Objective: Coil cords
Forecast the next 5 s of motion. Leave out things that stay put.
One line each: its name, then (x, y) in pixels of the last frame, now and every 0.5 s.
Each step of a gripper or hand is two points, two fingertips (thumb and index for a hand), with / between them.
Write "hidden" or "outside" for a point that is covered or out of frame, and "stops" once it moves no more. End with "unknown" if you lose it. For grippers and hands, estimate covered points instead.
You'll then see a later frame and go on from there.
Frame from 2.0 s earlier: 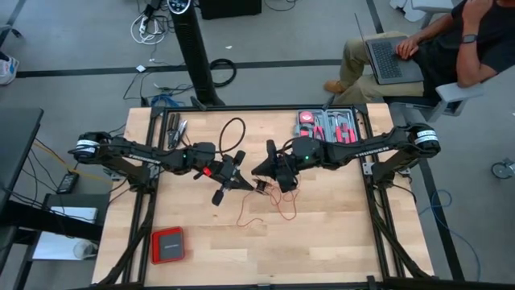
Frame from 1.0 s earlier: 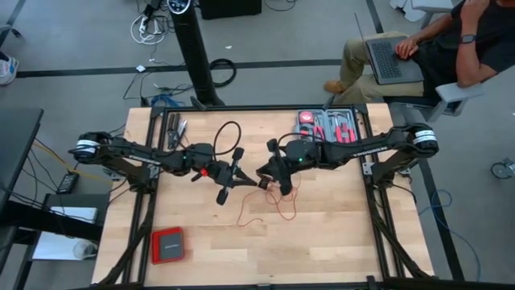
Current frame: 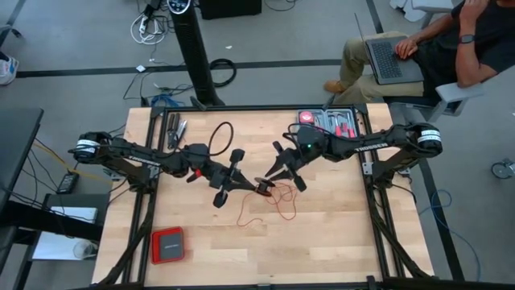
small black wire spool: (264, 186) (262, 187) (261, 190) (261, 192) (262, 192) (265, 190) (267, 187) (268, 183) (266, 172) (266, 167) (267, 164)
robot's left gripper: (254, 189)/(254, 189) (253, 189)/(253, 189) (253, 189)/(253, 189) (252, 193)/(252, 193) (253, 193)/(253, 193) (259, 189)/(259, 189) (259, 191)/(259, 191) (259, 187)/(259, 187) (258, 176)/(258, 176) (258, 168)/(258, 168) (260, 158)/(260, 158)
robot's right gripper: (268, 181)/(266, 177) (270, 183)/(268, 179) (265, 176)/(265, 176) (258, 167)/(258, 167) (255, 175)/(255, 175) (250, 174)/(250, 174) (251, 170)/(251, 170) (257, 167)/(257, 167) (267, 163)/(267, 163) (271, 156)/(271, 156) (276, 153)/(276, 151)

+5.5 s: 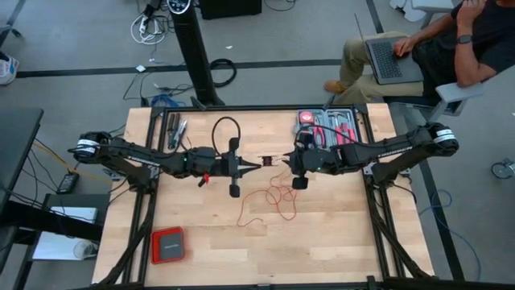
small black wire spool: (267, 161) (264, 159) (264, 159) (265, 159) (266, 159) (264, 180) (261, 193) (258, 196) (258, 195) (259, 193) (260, 185)
robot's left gripper: (260, 166)/(260, 166) (257, 165)/(257, 165) (258, 165)/(258, 165) (258, 164)/(258, 164) (259, 166)/(259, 166) (255, 185)/(255, 185) (252, 195)/(252, 195) (248, 200)/(248, 200) (249, 196)/(249, 196) (250, 194)/(250, 194) (251, 189)/(251, 189)
robot's right gripper: (282, 160)/(283, 156) (287, 166)/(287, 162) (287, 167)/(287, 165) (286, 164)/(286, 163) (277, 167)/(277, 167) (260, 175)/(260, 175) (251, 173)/(251, 173) (253, 177)/(253, 177) (251, 178)/(251, 178) (250, 181)/(250, 181) (255, 171)/(255, 171)

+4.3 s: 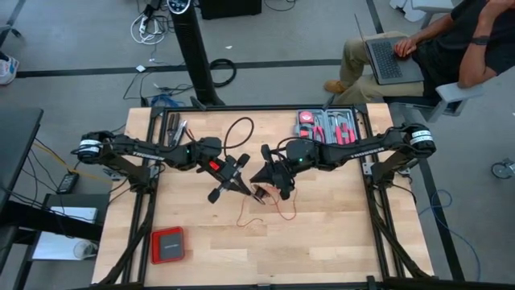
small black wire spool: (259, 194) (259, 193) (260, 175) (262, 159) (264, 156) (266, 159) (268, 159) (270, 175) (264, 188) (257, 190) (257, 189)
robot's left gripper: (250, 195)/(250, 195) (250, 194)/(250, 194) (252, 178)/(252, 178) (256, 163)/(256, 163) (257, 163)/(257, 163) (260, 163)/(260, 163) (260, 164)/(260, 164) (261, 178)/(261, 178) (254, 190)/(254, 190) (247, 191)/(247, 191) (248, 187)/(248, 187)
robot's right gripper: (251, 181)/(251, 181) (250, 177)/(250, 177) (264, 167)/(264, 167) (273, 160)/(273, 160) (277, 161)/(277, 159) (279, 164)/(279, 162) (280, 164)/(280, 162) (277, 168)/(277, 168) (265, 164)/(265, 164) (250, 173)/(250, 173) (247, 173)/(247, 173)

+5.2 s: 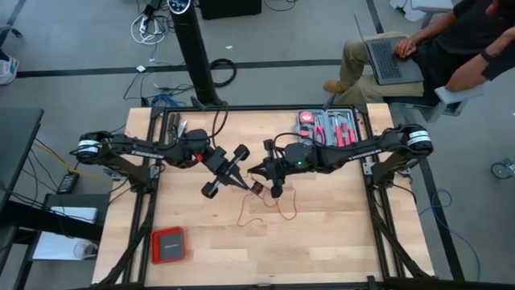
small black wire spool: (257, 188) (255, 197) (254, 197) (254, 197) (257, 193) (262, 184) (264, 180) (262, 183) (258, 189) (253, 196) (252, 198)
hand on the right: outside outside (511, 14)/(513, 17) (509, 15)/(513, 11) stops
robot's left gripper: (247, 189)/(247, 189) (244, 196)/(244, 196) (245, 196)/(245, 196) (245, 196)/(245, 196) (247, 194)/(247, 194) (252, 186)/(252, 186) (254, 182)/(254, 182) (254, 183)/(254, 183) (249, 190)/(249, 190) (244, 195)/(244, 195) (243, 196)/(243, 196)
robot's right gripper: (248, 170)/(248, 170) (248, 178)/(248, 178) (247, 184)/(247, 184) (246, 183)/(246, 183) (248, 175)/(248, 175) (255, 168)/(255, 168) (273, 170)/(273, 170) (271, 186)/(271, 186) (263, 170)/(263, 170) (251, 172)/(251, 172) (249, 183)/(249, 183)

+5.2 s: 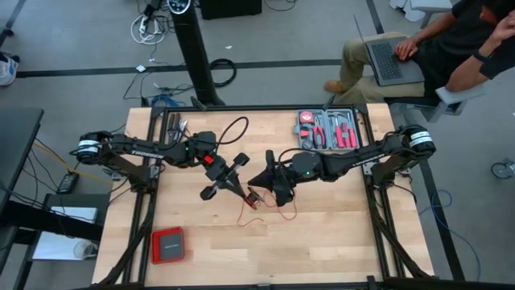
small black wire spool: (252, 198) (250, 200) (252, 197) (256, 189) (260, 177) (264, 166) (265, 162) (266, 166) (265, 175) (264, 184) (262, 187)
thin red wire: (268, 201) (267, 200) (267, 200) (268, 199) (268, 195) (269, 192) (269, 190) (270, 192) (270, 195) (270, 197) (270, 199)
robot's left gripper: (243, 196)/(243, 196) (241, 198)/(241, 198) (242, 197)/(242, 197) (246, 191)/(246, 191) (252, 178)/(252, 178) (257, 167)/(257, 167) (257, 164)/(257, 164) (259, 170)/(259, 170) (259, 176)/(259, 176) (255, 186)/(255, 186) (254, 188)/(254, 188)
robot's right gripper: (248, 183)/(248, 183) (246, 181)/(246, 181) (245, 181)/(245, 181) (246, 169)/(246, 169) (259, 163)/(259, 163) (272, 156)/(272, 156) (278, 159)/(278, 159) (274, 168)/(274, 167) (279, 176)/(279, 174) (282, 189)/(282, 186) (275, 188)/(274, 185)

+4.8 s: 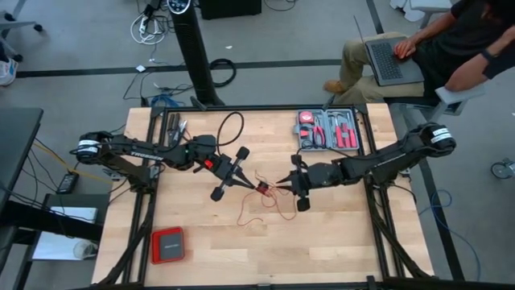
small black wire spool: (262, 188) (262, 185) (264, 183) (258, 192) (252, 201) (248, 208) (247, 207) (248, 205) stops
robot's left gripper: (254, 188)/(254, 188) (254, 187)/(254, 187) (254, 185)/(254, 185) (254, 186)/(254, 186) (243, 201)/(243, 201) (238, 205)/(238, 205) (238, 204)/(238, 204) (239, 202)/(239, 202) (242, 200)/(242, 200) (244, 198)/(244, 198) (242, 203)/(242, 203)
robot's right gripper: (277, 186)/(277, 183) (272, 189)/(271, 186) (269, 190)/(268, 187) (266, 189)/(266, 188) (250, 182)/(250, 182) (245, 191)/(245, 191) (250, 200)/(250, 200) (263, 221)/(263, 221) (271, 233)/(271, 233) (257, 205)/(257, 205) (252, 201)/(251, 198)

